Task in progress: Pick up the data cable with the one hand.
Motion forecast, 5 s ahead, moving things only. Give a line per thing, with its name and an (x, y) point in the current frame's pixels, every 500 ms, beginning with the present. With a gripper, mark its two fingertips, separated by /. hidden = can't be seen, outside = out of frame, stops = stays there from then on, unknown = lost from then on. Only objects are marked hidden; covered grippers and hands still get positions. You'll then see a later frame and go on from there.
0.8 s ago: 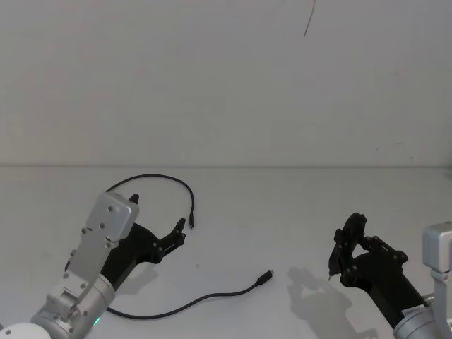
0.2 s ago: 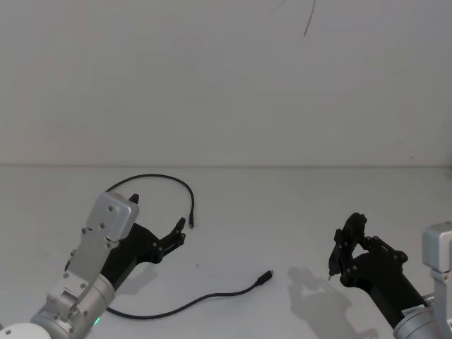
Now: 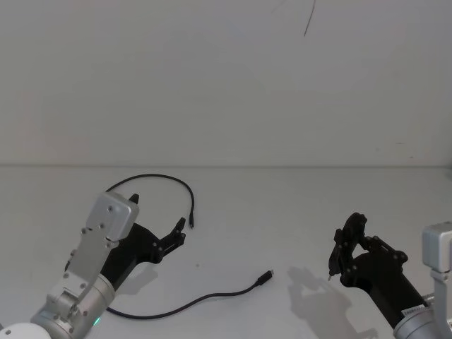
robot's left gripper: (140, 194)/(184, 219) (140, 194)/(184, 219) (147, 199)/(190, 225) (168, 212)/(204, 246) (181, 233)/(208, 271) (186, 246)/(209, 286) (193, 251)/(214, 291) (199, 259)/(218, 300) (198, 265)/(218, 304) (201, 272)/(215, 299) (204, 281)/(208, 290)

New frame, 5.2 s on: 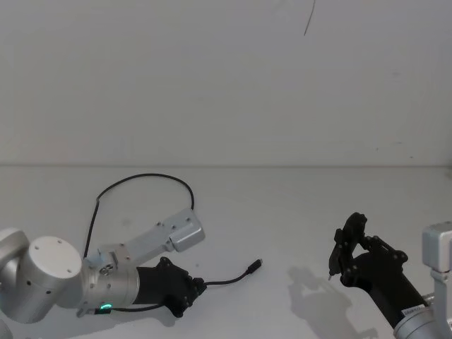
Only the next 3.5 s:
black data cable: (153, 245) (155, 242) (160, 234) (166, 225) stops
black voltage tester pen: (346, 242) (347, 225) (337, 203) (326, 182) (321, 177) stops
robot's left gripper: (204, 284)/(206, 287) (207, 275)/(208, 278) (214, 252)/(215, 256) (217, 243)/(218, 247) (218, 240)/(219, 244) stops
robot's right gripper: (341, 235)/(354, 231) (341, 217)/(354, 213) (334, 191)/(346, 186) (320, 172)/(332, 168) (313, 165)/(325, 161) stops

